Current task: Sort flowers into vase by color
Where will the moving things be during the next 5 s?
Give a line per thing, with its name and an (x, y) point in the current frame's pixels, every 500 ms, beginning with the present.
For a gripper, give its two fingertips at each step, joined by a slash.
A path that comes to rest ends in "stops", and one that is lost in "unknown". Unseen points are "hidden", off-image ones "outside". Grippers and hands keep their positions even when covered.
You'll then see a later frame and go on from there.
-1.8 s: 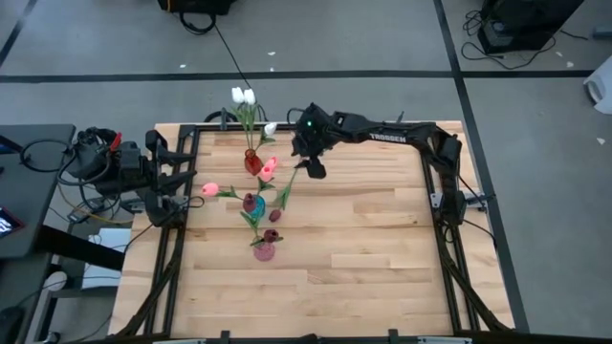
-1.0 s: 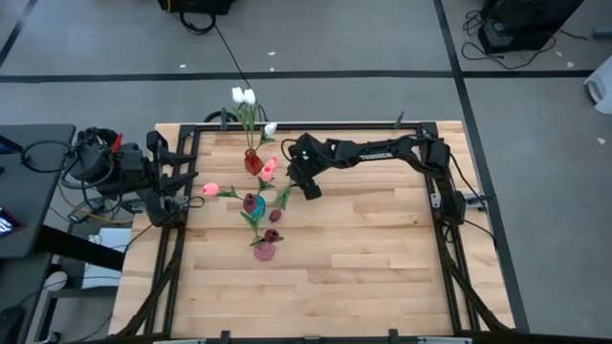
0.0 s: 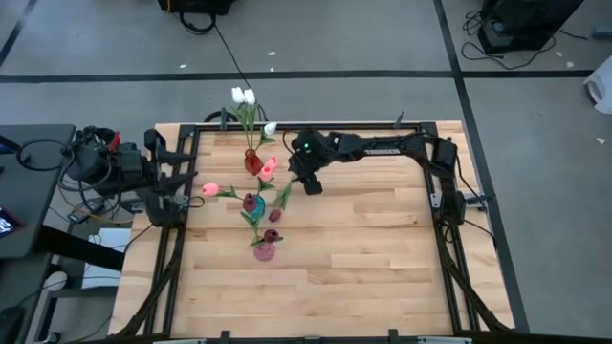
robot's left gripper: (198, 159)/(200, 175) (213, 178)/(214, 194) (219, 187)/(220, 203) (218, 185)/(219, 201) (216, 185)/(217, 201) (218, 192)/(218, 207) (218, 195)/(217, 210) (220, 208)/(218, 223) stops
robot's right gripper: (291, 182)/(288, 172) (291, 192)/(288, 183) (295, 197)/(293, 191) (291, 193)/(290, 186) (286, 191)/(284, 179) (295, 188)/(292, 179) (293, 188)/(289, 181) (291, 184)/(291, 184) (297, 168)/(297, 168) (309, 159)/(309, 159) (317, 167)/(317, 166)

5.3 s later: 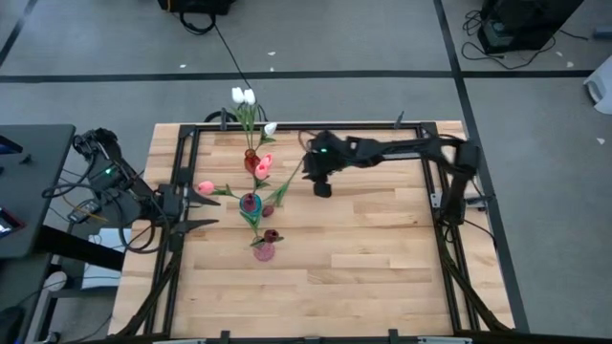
dark red tulip: (283, 188) (283, 188) (281, 188) (300, 187) (305, 189) (310, 198) (310, 198) (309, 197) (305, 193) (300, 197) (279, 242)
blue glass vase: (251, 205) (251, 205) (250, 205) (238, 200) stops
pink tulip: (259, 183) (259, 183) (258, 182) (242, 169) stops
pink tulip: (261, 176) (261, 176) (261, 176) (240, 163) stops
robot's left gripper: (221, 205)/(219, 221) (221, 203)/(220, 219) (221, 204)/(219, 219) (221, 204)/(219, 220) (214, 199)/(212, 215) (213, 191)/(212, 207) (211, 184)/(210, 201) (210, 185)/(209, 201) (210, 189)/(209, 205) (211, 192)/(209, 208) (210, 177)/(211, 193)
robot's right gripper: (303, 179)/(303, 173) (286, 187)/(284, 177) (291, 187)/(290, 182) (304, 188)/(304, 188) (307, 187)/(307, 187) (318, 196)/(318, 191) (315, 203)/(314, 196) (317, 201)/(317, 201) (317, 195)/(317, 195) (310, 202)/(310, 202) (283, 249)/(283, 248)

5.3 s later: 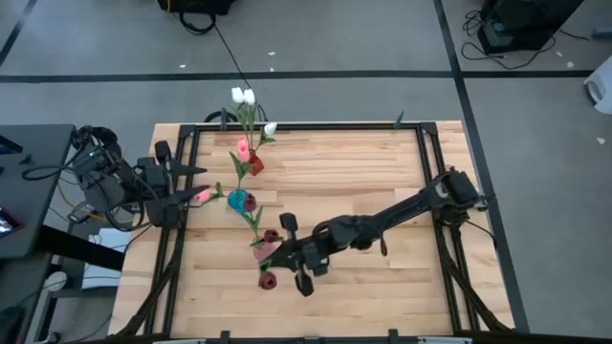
dark red tulip: (267, 269) (259, 254) (269, 222) stops
dark red tulip: (268, 239) (270, 234) (277, 226) stops
robot's left gripper: (208, 171)/(211, 186) (208, 172)/(211, 187) (208, 171)/(210, 187) (204, 167)/(206, 182) (201, 163)/(203, 179) (196, 161)/(197, 177) (208, 177)/(209, 192) (202, 226)/(193, 239) (198, 261)/(185, 271) (213, 254)/(202, 265) (219, 247)/(211, 259)
robot's right gripper: (261, 264)/(261, 263) (252, 251)/(252, 250) (260, 241)/(258, 229) (266, 232)/(264, 218) (270, 228)/(267, 214) (281, 221)/(274, 200) (336, 197)/(333, 174) (379, 187)/(377, 168) (395, 181)/(394, 163) (391, 180)/(391, 164) (391, 183)/(390, 170)

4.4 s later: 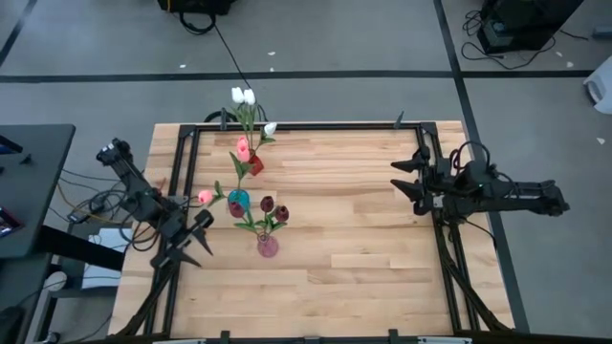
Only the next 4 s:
robot's left gripper: (211, 256)/(201, 267) (217, 249)/(207, 260) (222, 243)/(215, 255) (231, 223)/(229, 233) (237, 209)/(237, 214) stops
robot's right gripper: (390, 180)/(390, 164) (393, 181)/(393, 167) (387, 186)/(386, 173) (382, 177)/(383, 166) (381, 165)/(382, 154) (386, 147)/(390, 140) stops

